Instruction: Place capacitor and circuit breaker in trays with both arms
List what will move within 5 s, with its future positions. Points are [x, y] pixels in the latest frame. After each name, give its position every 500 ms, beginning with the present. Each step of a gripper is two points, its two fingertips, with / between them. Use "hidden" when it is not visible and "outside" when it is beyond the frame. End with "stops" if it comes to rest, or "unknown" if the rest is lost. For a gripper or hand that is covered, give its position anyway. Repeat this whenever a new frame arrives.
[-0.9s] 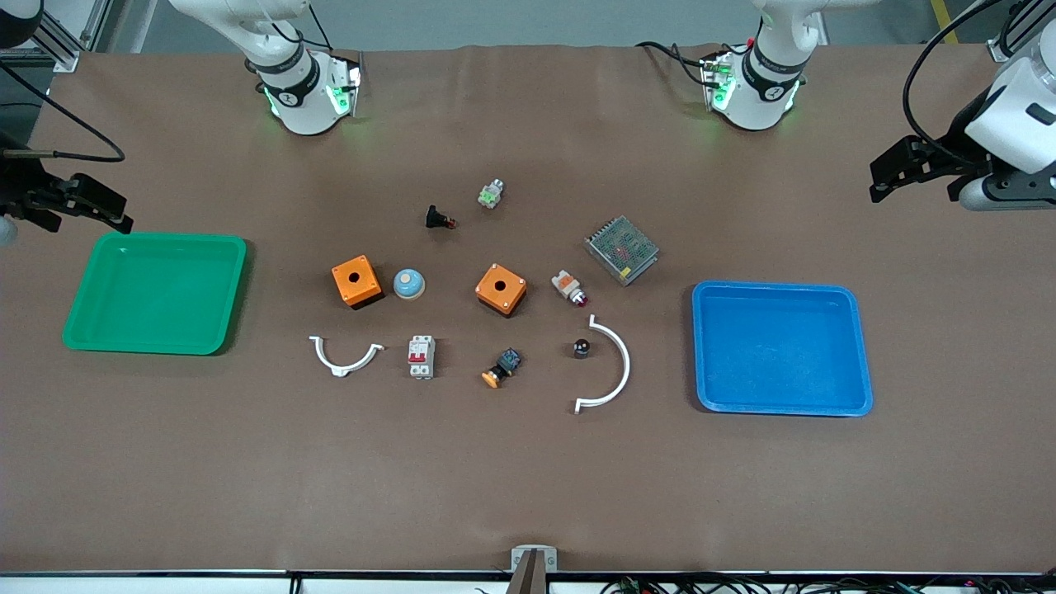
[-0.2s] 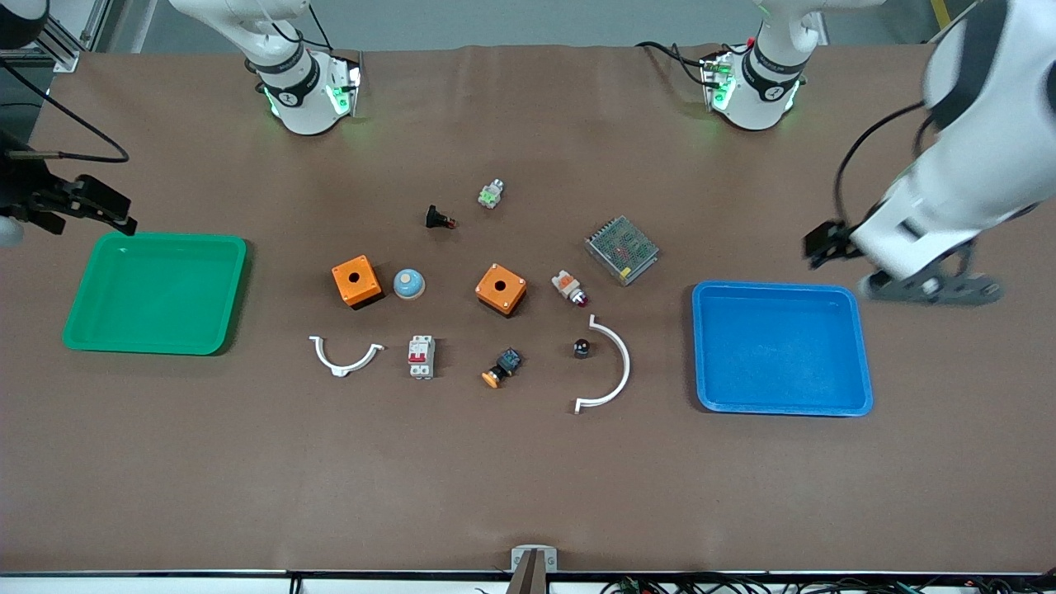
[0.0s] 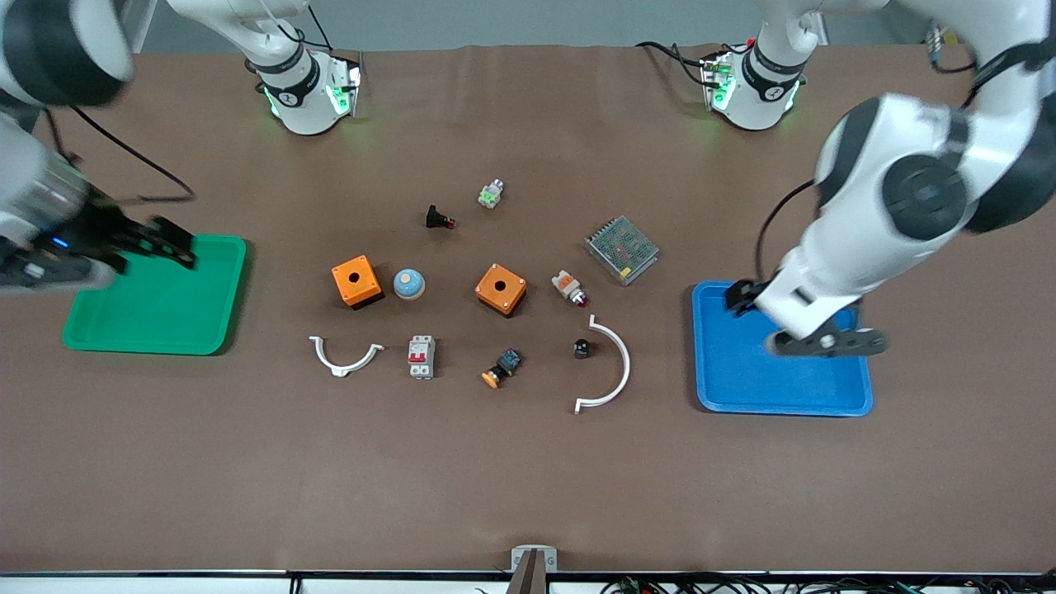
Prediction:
white and red circuit breaker: [421, 356] [421, 356] [421, 356] [421, 356] [421, 357] [418, 361] [319, 353] [184, 324] [177, 315] [169, 307] [165, 302]
small black capacitor: [581, 348] [581, 348] hidden hidden hidden hidden hidden hidden hidden hidden [807, 346]
robot's left gripper: [741, 311]/[802, 310] [611, 354]/[660, 346] [562, 348]/[595, 338] [564, 347]/[584, 341] [571, 354]/[592, 348] [572, 358]/[587, 354] [661, 382]/[679, 376] [765, 367]/[783, 363] [806, 359]/[822, 355] [802, 351]/[816, 348] [805, 363]/[843, 354]
robot's right gripper: [126, 266]/[189, 262] [276, 327]/[329, 318] [358, 336]/[407, 332] [396, 352]/[441, 349] [405, 360]/[445, 358] [410, 366]/[429, 366] [304, 357]/[325, 359] [156, 328]/[176, 328] [144, 314]/[162, 311] [153, 305]/[170, 303] [71, 315]/[123, 308]

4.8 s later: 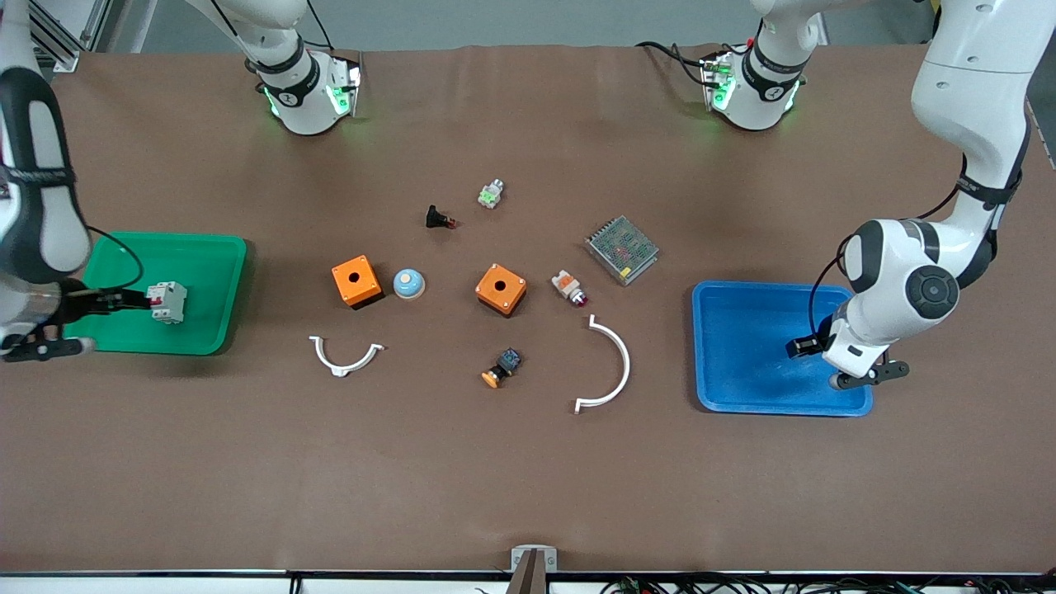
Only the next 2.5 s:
robot's left gripper: [795, 354]/[820, 348] [859, 352]/[911, 339] [882, 289]/[947, 276] [860, 241]/[929, 229] [868, 212]/[938, 203] [877, 200]/[950, 195]
robot's right gripper: [116, 307]/[151, 302] [67, 336]/[126, 328] [89, 312]/[153, 304] [72, 286]/[137, 283] [78, 287]/[143, 285] [56, 277]/[122, 277]

